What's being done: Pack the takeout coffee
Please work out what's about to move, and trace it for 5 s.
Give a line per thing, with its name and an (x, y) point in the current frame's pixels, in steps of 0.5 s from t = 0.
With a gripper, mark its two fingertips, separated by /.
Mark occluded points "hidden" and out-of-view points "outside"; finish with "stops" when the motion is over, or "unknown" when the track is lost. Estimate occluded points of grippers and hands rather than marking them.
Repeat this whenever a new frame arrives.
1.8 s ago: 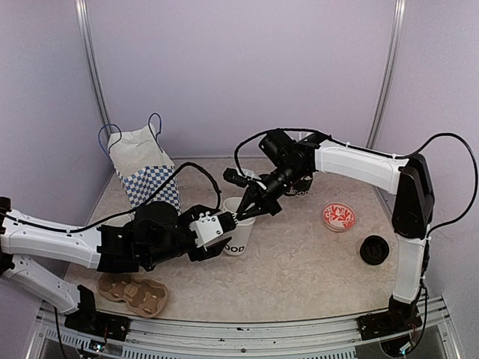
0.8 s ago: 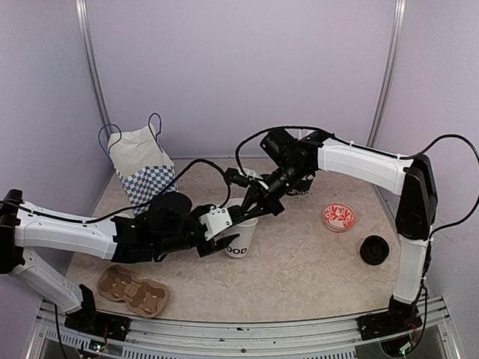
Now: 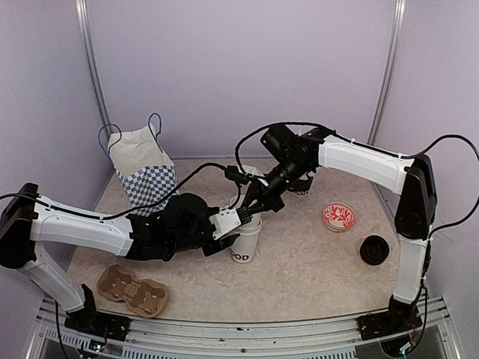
white paper cup: (245, 223) (243, 210) (257, 206) (298, 216) (287, 231) (276, 246) (264, 245) (256, 243) stops
stack of white paper cups: (244, 239) (243, 240) (242, 240) (242, 239) (240, 226) (239, 212) (238, 198) (235, 194) stops
robot's left gripper: (231, 218)/(238, 235) (227, 221)/(236, 243) (223, 191)/(240, 209) (227, 216)/(240, 227) (236, 218)/(238, 219) (227, 192)/(228, 192) (226, 183)/(227, 183) (222, 180)/(225, 180) (218, 175)/(230, 176) (234, 158)/(252, 169) (222, 165)/(241, 176)
robot's right gripper: (241, 215)/(241, 214) (239, 213)/(239, 213) (249, 190)/(249, 189) (295, 216)/(295, 215) (287, 245)/(286, 244) (276, 251)/(276, 251) (264, 252)/(264, 251) (256, 252)/(256, 251) (265, 247)/(262, 235) (342, 228)/(345, 221) (365, 253)/(369, 247)

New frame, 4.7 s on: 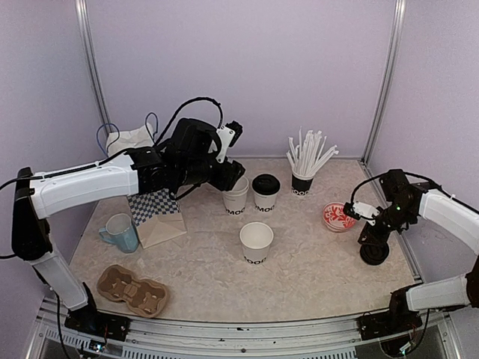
black cup lid: (374, 249) (373, 249) (372, 249) (373, 240) (343, 211) (313, 183) (306, 177) (307, 179) (305, 183) (284, 188) (257, 207)
robot's left gripper: (225, 161)/(243, 172) (221, 164)/(240, 175) (221, 164)/(239, 175) (221, 164)/(240, 175) (235, 178)/(253, 194) (271, 165)/(292, 199) (286, 164)/(307, 198) (296, 168)/(314, 197) (296, 174)/(311, 198) (270, 179)/(286, 200) (223, 204)/(238, 222)
robot's right gripper: (360, 242)/(363, 236) (366, 256)/(370, 249) (365, 258)/(367, 255) (367, 248)/(367, 248) (339, 192)/(340, 191) (316, 183)/(316, 183) (315, 188)/(315, 188) (315, 189)/(315, 188) (316, 196)/(310, 189) (308, 225)/(306, 213) (282, 246)/(278, 231)

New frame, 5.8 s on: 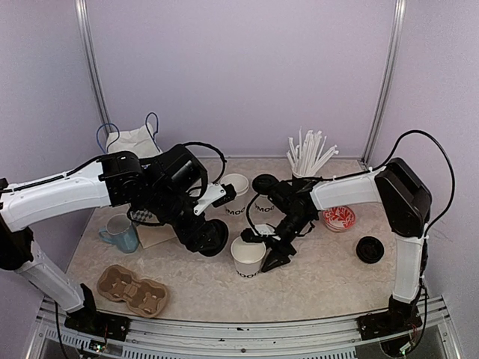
black cup lid: (213, 238) (237, 239) (245, 243) (247, 244) (248, 243) (250, 246) stops
robot's left gripper: (205, 226)/(218, 246) (229, 227)/(242, 247) (237, 231)/(250, 251) (240, 235)/(252, 255) (241, 231)/(254, 251) (245, 232)/(257, 252) (249, 235)/(262, 256) (237, 217)/(256, 244) (221, 219)/(246, 228) (229, 228)/(250, 233) (232, 239)/(247, 242)
robot's right gripper: (263, 271)/(255, 256) (279, 258)/(272, 240) (287, 252)/(281, 234) (288, 252)/(282, 235) (288, 254)/(282, 240) (277, 260)/(274, 252) (275, 261)/(272, 254) (284, 249)/(282, 238) (284, 239)/(284, 229) (279, 258)/(277, 253) (274, 254)/(272, 250)

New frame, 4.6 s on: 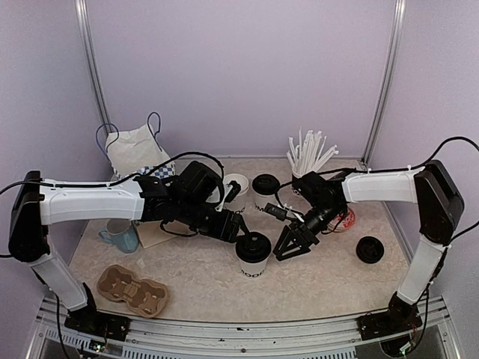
black cup lid: (253, 246) (253, 246) (254, 247) (254, 248) (253, 249) (250, 251) stops
robot's left gripper: (229, 231)/(248, 235) (234, 240)/(248, 242) (237, 241)/(249, 243) (238, 242)/(249, 244) (237, 228)/(255, 234) (225, 225)/(245, 232) (209, 247)/(221, 248) (219, 254)/(230, 254) (221, 259)/(233, 259) (222, 259)/(233, 260) (221, 254)/(232, 256)
robot's right gripper: (278, 258)/(276, 253) (274, 254)/(272, 251) (272, 254)/(271, 253) (270, 254)/(271, 255) (271, 253)/(270, 250) (268, 274)/(264, 269) (277, 254)/(277, 250) (266, 243)/(267, 241) (262, 246)/(263, 245) stops

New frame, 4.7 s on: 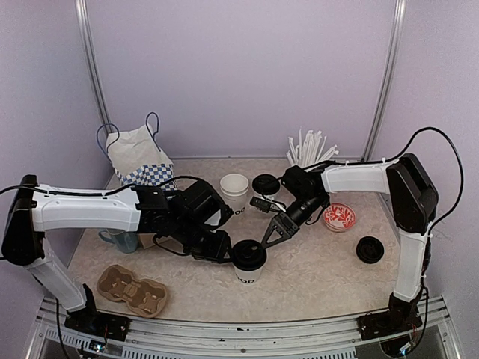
white paper cup: (249, 263) (250, 263) (250, 263) (250, 263) (250, 263) (249, 262) (255, 253) (292, 212) (297, 203) stops
black cup lid: (249, 254) (250, 254) (250, 254) (250, 254) (250, 254) (249, 253) (255, 243) (294, 200) (298, 192) stops
robot's left gripper: (222, 258)/(233, 260) (224, 241)/(238, 246) (219, 151)/(252, 169) (195, 124)/(230, 136) (183, 119)/(217, 130) (185, 120)/(218, 131) (186, 121)/(219, 133) (189, 124)/(221, 136) (198, 127)/(227, 141) (199, 130)/(228, 145) (161, 106)/(189, 109)
robot's right gripper: (263, 248)/(264, 247) (266, 245)/(267, 241) (276, 188)/(279, 165) (263, 234)/(255, 207) (259, 262)/(248, 235) (256, 263)/(246, 239) (256, 256)/(251, 236) (295, 204)/(300, 190) (298, 195)/(306, 183) (293, 189)/(302, 172) (213, 257)/(210, 246)

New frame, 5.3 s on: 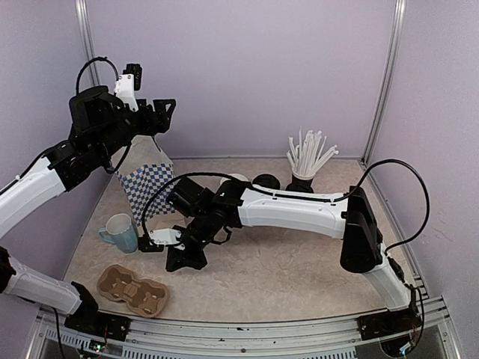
brown cardboard cup carrier: (132, 291) (134, 291) (142, 289) (188, 278) (266, 258) (305, 240) (309, 235) stops
robot's left gripper: (146, 102)/(174, 102) (135, 100)/(161, 97) (136, 99)/(161, 96) (137, 99)/(162, 96) (152, 107)/(177, 106) (165, 116)/(191, 119) (173, 119)/(199, 124) (174, 119)/(200, 125) (174, 119)/(200, 125) (174, 119)/(200, 124) (168, 112)/(195, 117)
robot's right gripper: (170, 270)/(170, 270) (157, 286)/(157, 286) (160, 297)/(159, 297) (210, 294)/(210, 294) (287, 279)/(287, 279) (326, 249)/(326, 246) (314, 229)/(317, 219) (307, 237)/(311, 228) stops

